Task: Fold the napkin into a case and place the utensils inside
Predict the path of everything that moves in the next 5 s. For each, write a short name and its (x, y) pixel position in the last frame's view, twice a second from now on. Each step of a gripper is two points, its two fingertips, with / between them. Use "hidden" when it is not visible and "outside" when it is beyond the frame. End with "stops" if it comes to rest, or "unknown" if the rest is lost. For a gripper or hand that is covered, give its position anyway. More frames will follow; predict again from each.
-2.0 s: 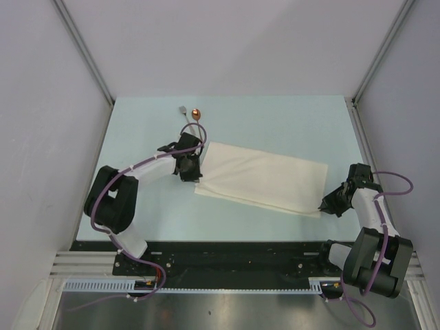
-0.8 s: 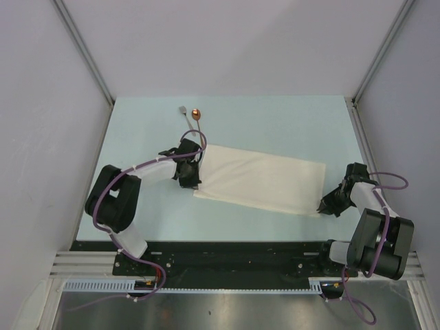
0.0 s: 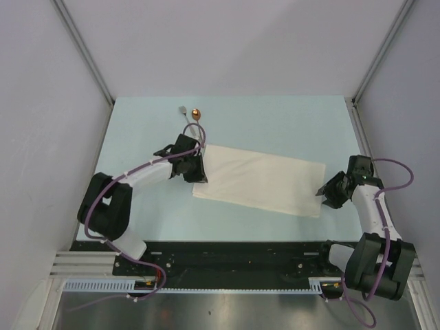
robot's left gripper: (205, 181)/(206, 181) (205, 189)/(206, 189) (207, 189)/(208, 189) (210, 187)/(211, 187) (209, 187)/(211, 187) (209, 187)/(211, 187) (209, 187)/(211, 187) (210, 179)/(212, 179) (215, 162)/(217, 161) (216, 146)/(218, 145) (212, 147)/(215, 146)
robot's right gripper: (317, 195)/(323, 201) (316, 209)/(317, 210) (319, 201)/(323, 206) (324, 200)/(330, 209) (315, 203)/(321, 211) (313, 196)/(319, 204) (316, 198)/(322, 206) (316, 201)/(320, 205) (309, 180)/(321, 190) (312, 166)/(317, 170) (313, 168)/(315, 170)

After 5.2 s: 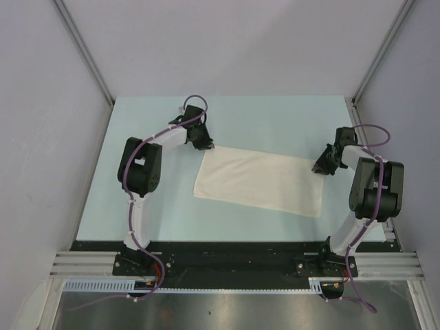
cream cloth napkin: (261, 180) (263, 179) (263, 179) (263, 179) (266, 178) (271, 178) (259, 177) (247, 175) (243, 175) stops
robot's left gripper: (211, 147)/(213, 146) (208, 144)/(210, 143) (215, 136)/(222, 134) (224, 165)/(230, 164) (218, 169)/(224, 168) (217, 173)/(223, 172) (212, 171)/(218, 170) (205, 176)/(211, 175) (204, 180)/(210, 179) stops
robot's right gripper: (314, 169)/(316, 171) (321, 159)/(323, 161) (323, 170)/(338, 180) (318, 187)/(330, 193) (320, 184)/(320, 184) (331, 181)/(331, 181) (265, 166)/(265, 166) (239, 169)/(239, 169) (231, 171)/(231, 171) (223, 166)/(223, 166) (222, 169)/(222, 169)

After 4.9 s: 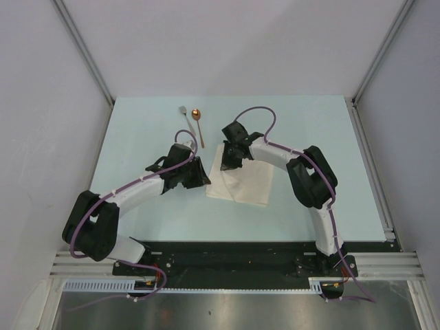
robot's left gripper: (204, 184)/(209, 182) (204, 183)/(210, 182) (204, 183)/(210, 181) (204, 183)/(210, 181) (204, 183)/(210, 181) (205, 183)/(210, 181) (204, 186)/(212, 184) (203, 184)/(212, 182) (200, 192)/(208, 191) (205, 196)/(211, 195) (209, 197)/(209, 197)
robot's right gripper: (222, 169)/(222, 169) (220, 167)/(220, 167) (219, 170)/(219, 170) (218, 170)/(218, 170) (211, 169)/(219, 171) (232, 167)/(245, 171) (241, 175)/(251, 178) (260, 199)/(273, 203) stops

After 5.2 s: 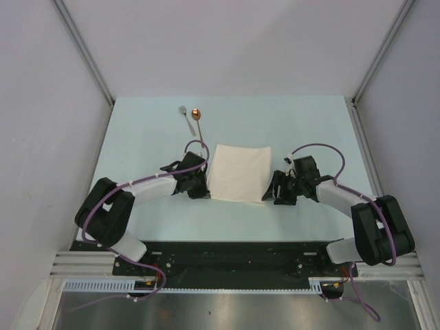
robot's left gripper: (209, 196)/(209, 196) (207, 195)/(207, 195) (205, 195)/(205, 195) (205, 183)/(211, 182) (210, 188)/(213, 188) (209, 188)/(212, 188) (210, 183)/(214, 182) (220, 152)/(223, 151) (219, 149)/(221, 148) (216, 149)/(220, 147) (239, 178)/(246, 179)
robot's right gripper: (263, 198)/(274, 202) (263, 198)/(273, 201) (259, 200)/(261, 201) (257, 201)/(258, 201) (255, 188)/(257, 188) (259, 200)/(260, 200) (265, 176)/(268, 177) (265, 155)/(269, 157) (270, 150)/(273, 151) (271, 158)/(281, 165) (263, 200)/(276, 207)

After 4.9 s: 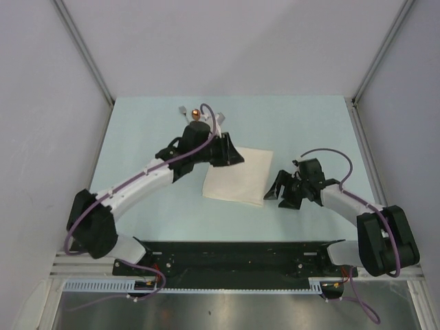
cream cloth napkin: (239, 175) (239, 175) (239, 175) (246, 171) (261, 157) (261, 158) (260, 160) (256, 168) (253, 175) stops
robot's left gripper: (236, 160)/(243, 160) (229, 184)/(237, 186) (236, 179)/(244, 181) (240, 160)/(249, 160) (232, 144)/(243, 144) (220, 152)/(230, 152) (226, 170)/(226, 170) (215, 199)/(226, 198) (229, 153)/(229, 153) (225, 156)/(225, 156) (223, 152)/(228, 150)
robot's right gripper: (265, 197)/(278, 204) (254, 193)/(265, 200) (259, 198)/(263, 201) (278, 192)/(278, 192) (291, 140)/(300, 144) (290, 171)/(303, 179) (285, 182)/(298, 189) (273, 172)/(286, 179) (244, 148)/(247, 150) (261, 142)/(262, 144) (283, 137)/(288, 143)

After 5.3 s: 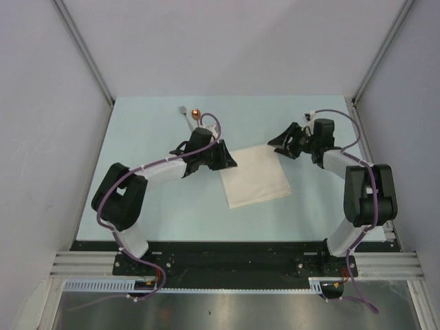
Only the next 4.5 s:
robot's left gripper: (232, 165)/(236, 164) (223, 181)/(228, 181) (224, 177)/(230, 176) (217, 180)/(224, 179) (208, 160)/(216, 158) (205, 174)/(211, 171) stops
robot's right gripper: (269, 143)/(275, 150) (274, 165)/(279, 172) (257, 176)/(268, 183) (271, 172)/(281, 179) (258, 179)/(274, 180) (227, 199)/(236, 195) (231, 202)/(237, 199) (230, 205)/(235, 202) (233, 204)/(233, 204) (229, 206)/(232, 205)

